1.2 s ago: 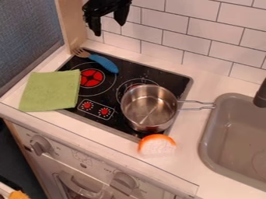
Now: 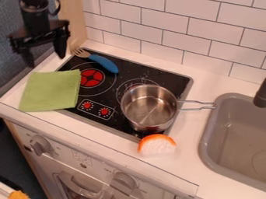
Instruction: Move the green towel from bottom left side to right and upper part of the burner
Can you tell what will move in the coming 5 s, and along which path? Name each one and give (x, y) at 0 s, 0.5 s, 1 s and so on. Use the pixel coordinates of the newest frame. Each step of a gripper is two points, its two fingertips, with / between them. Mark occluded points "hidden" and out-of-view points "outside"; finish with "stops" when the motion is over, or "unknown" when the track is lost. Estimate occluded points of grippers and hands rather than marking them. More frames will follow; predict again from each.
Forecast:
green towel: (51, 91) (51, 91) (53, 90) (60, 89) (78, 91) (102, 89) (125, 83) (142, 76) (145, 74) (148, 74) (150, 74)
steel saucepan: (152, 108) (152, 108) (152, 108) (152, 108) (152, 108) (155, 109) (164, 109) (172, 110) stops
blue-handled fork: (98, 60) (98, 60) (98, 60) (98, 60) (98, 60) (100, 59) (106, 57) (117, 55) (119, 54) stops
black robot gripper: (32, 68)/(62, 58) (21, 88)/(52, 82) (27, 93)/(55, 86) (37, 93)/(65, 87) (55, 93)/(83, 88) (81, 90)/(109, 87) (106, 84)/(133, 81) (123, 77)/(149, 75) (127, 76)/(153, 74) (131, 67)/(158, 63) (133, 50)/(161, 43)

